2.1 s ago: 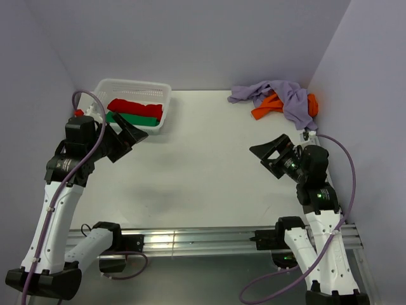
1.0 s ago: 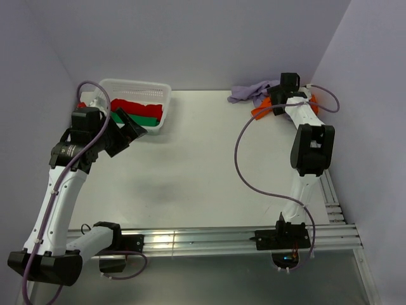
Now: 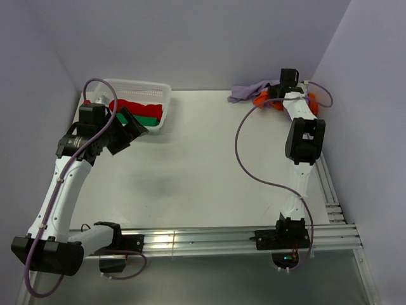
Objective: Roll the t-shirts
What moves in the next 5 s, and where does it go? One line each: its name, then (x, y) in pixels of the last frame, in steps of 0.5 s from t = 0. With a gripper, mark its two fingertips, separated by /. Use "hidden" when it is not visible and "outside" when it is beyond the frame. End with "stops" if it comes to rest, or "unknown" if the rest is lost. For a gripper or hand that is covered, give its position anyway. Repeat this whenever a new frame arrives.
orange t-shirt: (285, 102) (275, 70) (274, 90) (242, 122) (187, 161) (181, 198) (183, 207) stops
lavender t-shirt: (278, 98) (262, 87) (260, 112) (259, 123) (259, 123) (259, 123) (259, 123) (259, 121) (276, 109) (283, 106) (284, 107)
robot's left gripper: (130, 143)/(147, 130) (132, 141)/(149, 129) (133, 137)/(150, 125) (135, 136)/(153, 124) (135, 135)/(153, 123) (134, 135)/(152, 123) (134, 139)/(152, 127) (135, 139)/(152, 128) (139, 137)/(157, 126) (139, 139)/(157, 128) (142, 148)/(160, 138)
robot's right gripper: (268, 93)/(268, 93) (290, 31)/(290, 31) (285, 46)/(285, 46) (295, 18)/(295, 18) (214, 91)/(214, 91) (217, 153)/(217, 153) (226, 150)/(237, 155) (238, 140)/(243, 142) (269, 100)/(277, 110) (261, 72)/(271, 80) (211, 186)/(222, 188)

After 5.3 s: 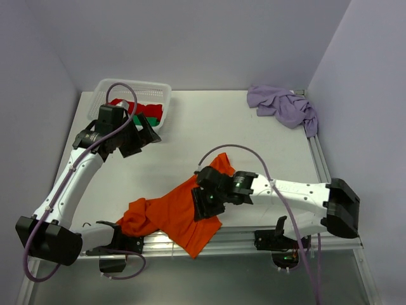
white plastic basket: (130, 105) (130, 105) (130, 105) (120, 103) (102, 98) stops
rolled red t-shirt: (136, 109) (136, 109) (136, 109) (126, 106) (106, 100) stops
rolled green t-shirt: (131, 119) (131, 119) (131, 119) (121, 116) (101, 111) stops
robot's left gripper: (141, 149)/(159, 139) (139, 152)/(157, 141) (162, 131)/(177, 123) (168, 121)/(181, 113) (157, 121)/(170, 111) (161, 133)/(176, 124) (157, 175)/(174, 166) (163, 210)/(183, 206) (175, 239)/(192, 242) (184, 239)/(194, 242) (183, 241)/(190, 243)
robot's right gripper: (195, 220)/(205, 217) (182, 247)/(189, 240) (182, 233)/(189, 227) (206, 196)/(213, 195) (232, 177)/(239, 177) (228, 168)/(236, 168) (226, 170)/(233, 169) (233, 166)/(233, 166) (237, 160)/(237, 160) stops

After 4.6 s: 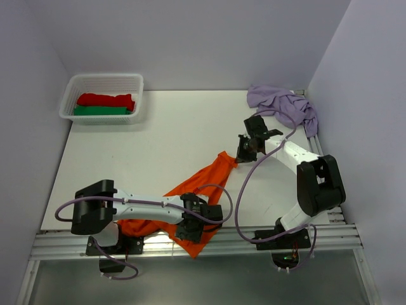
orange t-shirt: (184, 207) (184, 207) (185, 207) (185, 207) (185, 207) (185, 207) (185, 207) (185, 207) (185, 207) (185, 207) (188, 187)
robot's left gripper: (183, 239)/(193, 242) (182, 241)/(189, 243) (185, 242)/(185, 242) (187, 235)/(187, 235) (185, 234)/(185, 234) (182, 233)/(187, 234) (184, 232)/(184, 232) (187, 211)/(187, 211) (184, 212)/(184, 212) (182, 213)/(182, 213) (185, 164)/(185, 164)
robot's right gripper: (236, 161)/(236, 161) (236, 161)/(236, 161) (233, 159)/(239, 160) (234, 168)/(244, 170) (236, 168)/(236, 168) (235, 158)/(235, 158) (235, 159)/(235, 159) (234, 156)/(242, 159) (232, 165)/(240, 168) (233, 168)/(233, 168) (237, 107)/(237, 107)

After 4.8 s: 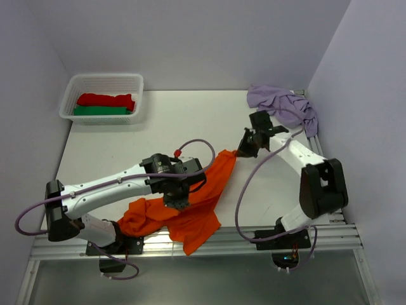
orange t-shirt: (185, 205) (192, 167) (212, 150) (215, 150) (210, 88) (219, 84) (223, 134) (224, 146) (227, 151) stops
robot's left gripper: (181, 208)/(181, 208) (174, 136)/(174, 136) (112, 109)/(112, 109) (151, 89)/(151, 89) (135, 35)/(135, 35) (143, 80)/(143, 80) (183, 165)/(183, 165) (192, 199)/(192, 199) (208, 221)/(208, 221) (208, 218)/(225, 225) (167, 161)/(184, 156)
robot's right gripper: (236, 154)/(236, 154) (248, 86)/(248, 86) (327, 106)/(327, 106) (267, 76)/(267, 76) (264, 22)/(264, 22) (272, 77)/(272, 77) (268, 152)/(268, 152) (279, 177)/(279, 177) (283, 171)/(283, 171) (292, 156)/(297, 164) (256, 171)/(263, 178)

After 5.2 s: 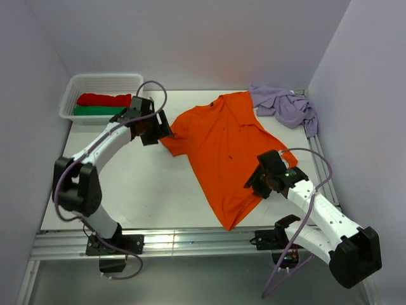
orange t-shirt: (229, 151) (229, 151) (229, 151) (229, 151) (229, 151) (229, 151) (225, 151) (218, 151) stops
robot's left gripper: (159, 142)/(174, 136) (167, 122)/(181, 118) (169, 118)/(181, 115) (172, 118)/(181, 115) (175, 118)/(180, 117) (178, 119)/(178, 119) (162, 130)/(162, 130) (151, 154)/(151, 154) (146, 162)/(146, 162) stops
robot's right gripper: (245, 186)/(253, 192) (265, 175)/(272, 183) (282, 162)/(288, 170) (284, 161)/(289, 167) (284, 161)/(287, 165) (285, 166)/(285, 166) (284, 158)/(284, 158) (269, 134)/(269, 134) (275, 136)/(275, 136) (291, 131)/(296, 136) (291, 132)/(293, 135)

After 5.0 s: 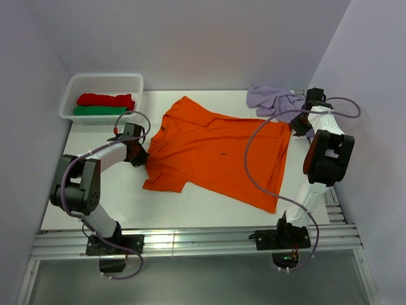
robot's left gripper: (145, 162)/(145, 162) (144, 164)/(144, 164) (144, 164)/(144, 164) (143, 167)/(143, 167) (141, 171)/(141, 171) (141, 172)/(141, 172) (138, 173)/(144, 169) (133, 169)/(144, 162) (145, 191)/(155, 184) (147, 191)/(157, 185) (148, 193)/(158, 187)
robot's right gripper: (291, 131)/(294, 135) (282, 148)/(282, 148) (290, 148)/(291, 149) (273, 137)/(277, 140) (234, 124)/(236, 125) (229, 120)/(230, 121) (224, 110)/(229, 117) (243, 115)/(248, 121) (273, 183)/(278, 189) (273, 200)/(277, 207) (272, 203)/(275, 209)

